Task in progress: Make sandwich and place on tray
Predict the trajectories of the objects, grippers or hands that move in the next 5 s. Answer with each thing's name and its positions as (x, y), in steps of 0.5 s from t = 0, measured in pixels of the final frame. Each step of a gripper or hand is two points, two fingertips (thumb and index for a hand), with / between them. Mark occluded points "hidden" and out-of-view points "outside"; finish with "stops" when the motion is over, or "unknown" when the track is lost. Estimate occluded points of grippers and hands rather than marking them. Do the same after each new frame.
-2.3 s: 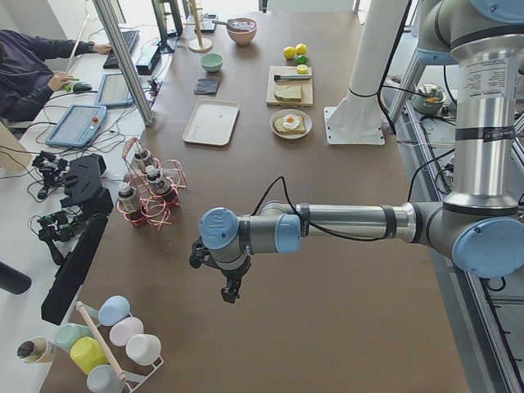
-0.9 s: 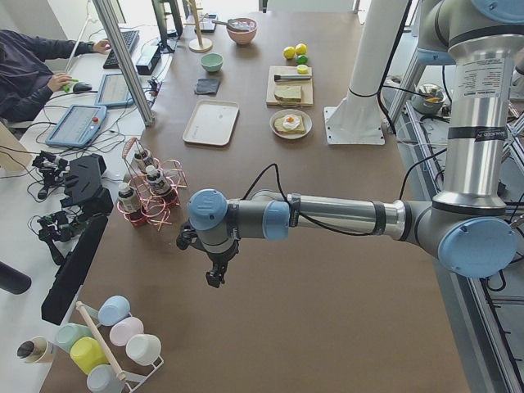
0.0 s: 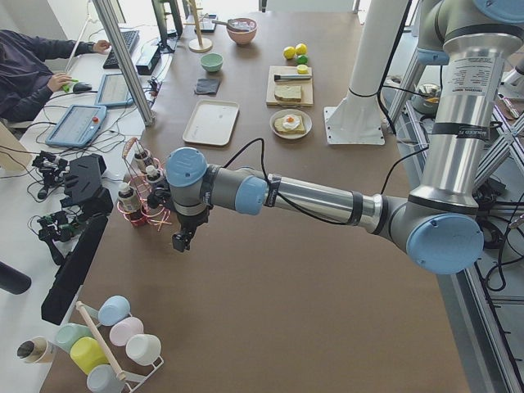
hand on the left: (70, 75)/(77, 80) (70, 75)/(77, 80) (68, 75)/(75, 80) (58, 73)/(64, 78) (48, 71)/(53, 76) (43, 70)/(47, 75) outside outside outside outside outside
hand on the right: (107, 52)/(111, 45) (107, 52)/(111, 45) (102, 50)/(106, 42) (76, 39)/(77, 31) (50, 27)/(48, 19) (37, 21)/(34, 13) (38, 22)/(36, 14) stops
robot's left gripper: (188, 248)/(205, 224) (182, 217)/(200, 197) (197, 189)/(211, 170) (228, 161)/(236, 141) (246, 144)/(251, 125) (249, 140)/(255, 121) stops
robot's right gripper: (265, 12)/(265, 5) (260, 11)/(259, 4) (255, 18)/(253, 13) (258, 32)/(259, 27) (269, 54)/(272, 49) (282, 71)/(285, 66) (290, 80)/(292, 75) (292, 86)/(293, 81) (294, 88)/(295, 83) stops

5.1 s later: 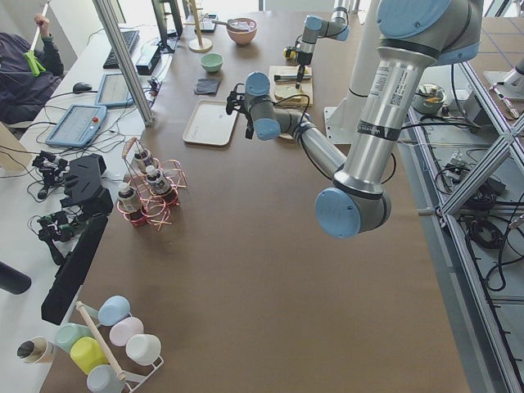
plain bread slice: (287, 93) (287, 90) (286, 87) (286, 87) (287, 97) (288, 105) (288, 109) (289, 114) stops
hand on the right: (38, 24)/(36, 17) (30, 26)/(26, 19) (22, 29)/(15, 20) (17, 31)/(8, 22) (18, 32)/(10, 22) (19, 32)/(13, 23) (20, 31)/(15, 23) (22, 30)/(17, 22) (22, 30)/(17, 23) (18, 32)/(14, 25) (16, 33)/(12, 27)
robot's right gripper: (297, 89)/(298, 87) (298, 88)/(298, 88) (296, 80)/(296, 80) (296, 76)/(296, 76) (297, 87)/(297, 87) (298, 100)/(298, 100) (298, 108)/(298, 108) stops

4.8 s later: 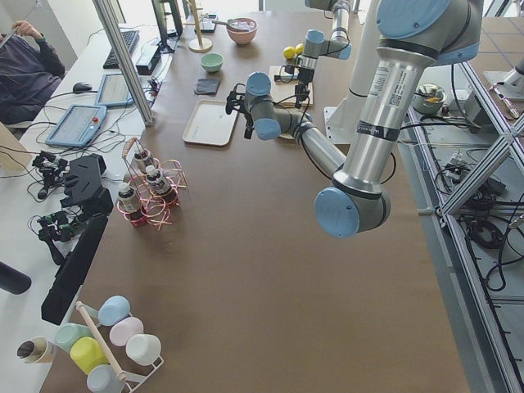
plain bread slice: (289, 118) (289, 118) (289, 118) hidden hidden hidden (289, 118) (289, 118) (289, 117) (288, 115) (279, 114)
round white plate: (291, 124) (291, 124) (291, 124) hidden hidden hidden (291, 124) (291, 124) (290, 122) (289, 121) (279, 120)
bread slice with fried egg: hidden hidden hidden hidden hidden hidden (290, 124) (290, 124) (289, 122) (288, 121) (278, 120)
robot's left gripper: (248, 137)/(253, 119) (249, 137)/(254, 119) (256, 137)/(261, 119) (271, 139)/(274, 121) (281, 144)/(284, 127) (288, 147)/(290, 131) (293, 146)/(294, 133) (293, 142)/(294, 134) (292, 140)/(292, 135) (288, 137)/(288, 137) (274, 134)/(274, 134)
robot's right gripper: (298, 110)/(297, 109) (293, 104)/(288, 100) (267, 85)/(266, 79) (253, 58)/(252, 50) (252, 30)/(251, 23) (256, 20)/(255, 13) stops

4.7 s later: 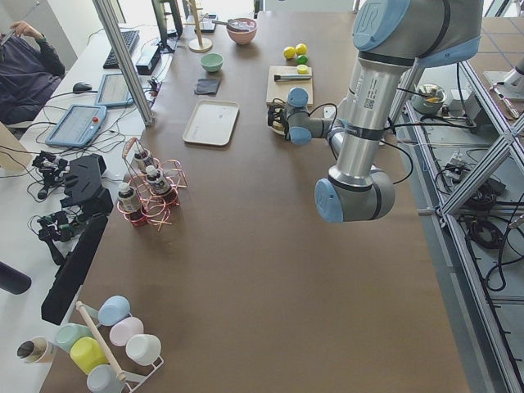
plain bread slice: (288, 115) (270, 113) (246, 111) (222, 109) (214, 109) (213, 111) (213, 113) hidden hidden hidden (213, 113)
round white plate: (289, 120) (270, 119) (246, 117) (222, 115) (213, 115) (213, 117) (212, 119) hidden hidden hidden (212, 120)
bread slice with fried egg: (288, 120) (269, 119) (245, 117) (221, 115) (213, 115) (213, 117) (212, 119) hidden hidden hidden (212, 119)
robot's left gripper: (285, 137)/(285, 136) (265, 132)/(265, 132) (240, 126)/(240, 126) (215, 126)/(215, 126) (205, 127)/(205, 127) (206, 129)/(208, 126) (207, 132)/(212, 121) (219, 136)/(226, 122) (218, 144)/(226, 126) (198, 174)/(212, 155) (194, 210)/(210, 188)
robot's right gripper: (256, 19)/(255, 12) (257, 19)/(256, 12) (258, 19)/(257, 12) (258, 19)/(258, 13) (259, 19)/(259, 13) (260, 19)/(259, 13) (260, 20)/(259, 13) (263, 20)/(263, 14) (268, 18)/(269, 11) (268, 15)/(269, 7) (268, 8)/outside

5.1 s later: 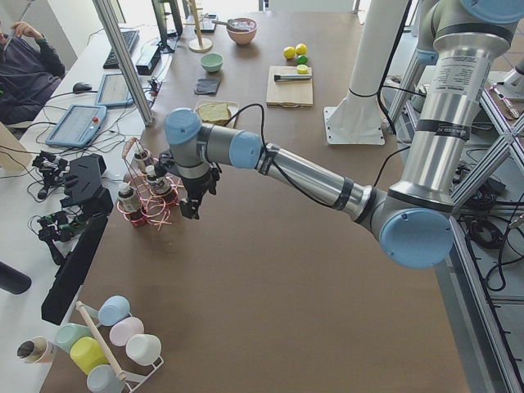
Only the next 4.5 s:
hand on the right: (16, 33)/(11, 27) (16, 33)/(11, 27) (16, 33)/(11, 27) (16, 33)/(11, 27) (16, 33)/(11, 27) (16, 33)/(11, 27) (16, 33)/(11, 27) (21, 30)/(17, 24) (30, 26)/(26, 19) (39, 22)/(35, 13)
robot's left gripper: (203, 230)/(218, 207) (227, 274)/(236, 245) (230, 282)/(238, 253) (235, 288)/(242, 258) (239, 291)/(245, 261) stops

